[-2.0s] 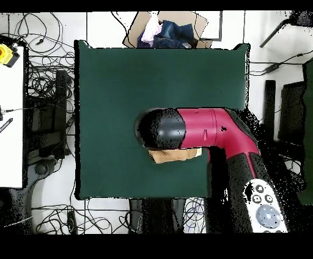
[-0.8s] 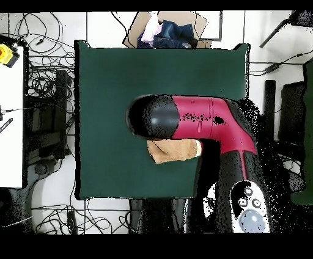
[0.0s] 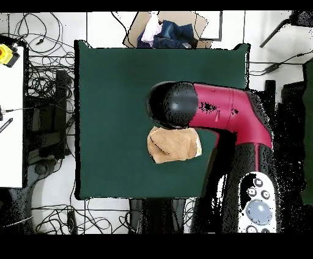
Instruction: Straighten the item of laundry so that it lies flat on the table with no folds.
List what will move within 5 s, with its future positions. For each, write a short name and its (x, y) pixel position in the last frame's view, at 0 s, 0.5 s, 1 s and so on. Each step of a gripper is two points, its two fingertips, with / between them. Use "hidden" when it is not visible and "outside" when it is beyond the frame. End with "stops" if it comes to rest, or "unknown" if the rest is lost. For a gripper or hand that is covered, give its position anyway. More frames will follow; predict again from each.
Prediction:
gripper: (179, 102)/(190, 104) (181, 103)/(192, 105) (177, 101)/(188, 103) (180, 99)/(190, 101) (185, 101)/(195, 103) (183, 106)/(192, 108) (180, 112)/(190, 114) (185, 122)/(194, 122) (188, 131)/(197, 131) (190, 132)/(199, 133) (192, 129)/(201, 131)

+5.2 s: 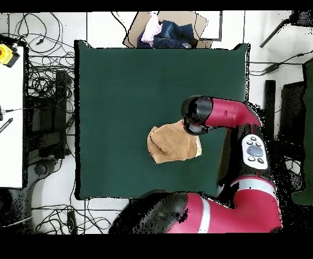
gripper: (193, 125)/(202, 127) (193, 122)/(202, 124) (189, 123)/(197, 125) (181, 121)/(189, 123) (172, 119)/(181, 120) (166, 118)/(175, 119) (165, 126)/(174, 127) (165, 136)/(174, 137) (167, 136)/(176, 138) stops

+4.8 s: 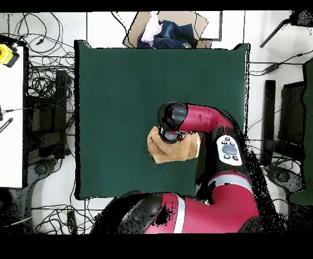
gripper: (168, 137)/(176, 139) (169, 137)/(175, 139) (172, 138)/(172, 138) (172, 138)/(172, 138) (172, 138)/(172, 138) (172, 137)/(172, 137) (172, 135)/(172, 135) (172, 135)/(172, 135) (172, 135)/(172, 135) (173, 133)/(173, 133) (175, 129)/(175, 129)

